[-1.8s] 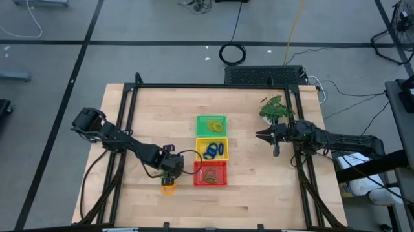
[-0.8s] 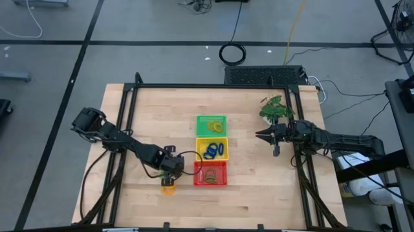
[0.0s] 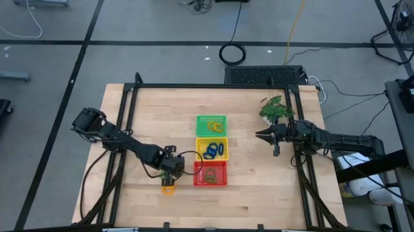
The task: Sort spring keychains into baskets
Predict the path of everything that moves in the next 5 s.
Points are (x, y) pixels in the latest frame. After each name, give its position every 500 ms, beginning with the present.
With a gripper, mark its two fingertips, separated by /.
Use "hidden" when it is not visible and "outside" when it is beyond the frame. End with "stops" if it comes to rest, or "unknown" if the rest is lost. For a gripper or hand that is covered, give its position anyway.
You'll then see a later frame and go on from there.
green spring ring: hidden hidden hidden hidden hidden hidden hidden (191, 173) (198, 172) (204, 172) (209, 175)
robot's left gripper: (177, 168)/(177, 169) (177, 169)/(177, 169) (177, 169)/(177, 169) (178, 169)/(178, 169) (179, 169)/(179, 170) (181, 167)/(180, 168) (182, 168)/(182, 169) (192, 168)/(191, 169) (199, 169)/(199, 170) (204, 166)/(204, 167) (210, 168)/(210, 169)

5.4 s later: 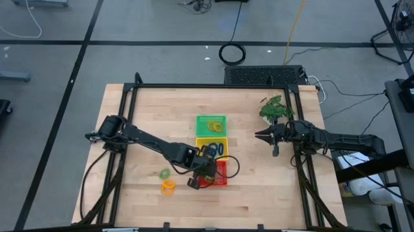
robot's left gripper: (210, 169)/(209, 170) (210, 170)/(209, 171) (208, 171)/(208, 172) (209, 171)/(209, 172) (210, 169)/(208, 174) (194, 163)/(192, 171) (176, 163)/(176, 170) (163, 167)/(165, 174) (161, 164)/(164, 171) (163, 161)/(165, 168) (165, 161)/(168, 168)

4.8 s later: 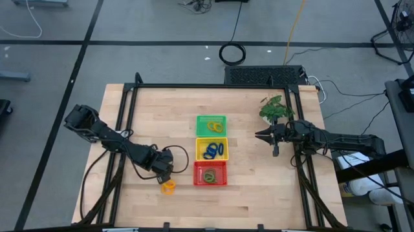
green spring ring: hidden hidden hidden hidden hidden hidden hidden (187, 179) (195, 176) (204, 176) (206, 177)
robot's left gripper: (165, 161)/(167, 168) (166, 162)/(168, 167) (169, 165)/(169, 166) (169, 165)/(169, 166) (169, 166)/(169, 166) (169, 166)/(169, 166) (174, 167)/(174, 168) (187, 174)/(187, 175) (201, 172)/(201, 174) (210, 171)/(210, 173) (211, 172)/(210, 174)

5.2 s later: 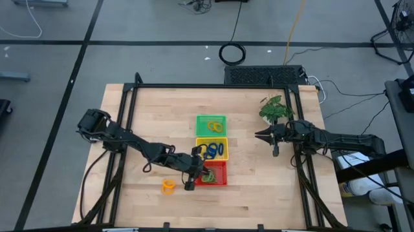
robot's left gripper: (211, 172)/(210, 174) (211, 171)/(211, 173) (211, 168)/(211, 172) (209, 169)/(208, 176) (184, 181)/(182, 188) (172, 183)/(170, 189) (172, 185)/(170, 192) (170, 183)/(169, 190) (170, 183)/(169, 189) (170, 185)/(169, 187) (170, 186)/(169, 187)

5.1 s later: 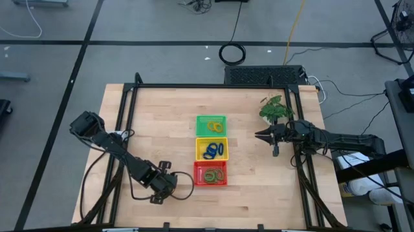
robot's left gripper: (170, 186)/(170, 186) (172, 185)/(172, 185) (178, 182)/(178, 183) (188, 172)/(188, 173) (198, 148)/(198, 149) (209, 132)/(209, 133) (212, 125)/(211, 126) stops

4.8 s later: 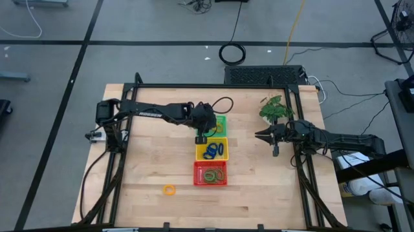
robot's left gripper: (211, 126)/(211, 128) (211, 125)/(211, 127) (211, 124)/(211, 129) (193, 128)/(192, 136) (175, 159)/(173, 167) (169, 179)/(168, 189) (171, 182)/(171, 191) (168, 185)/(167, 193) (169, 185)/(168, 193) (169, 188)/(168, 192) (169, 189)/(169, 190)

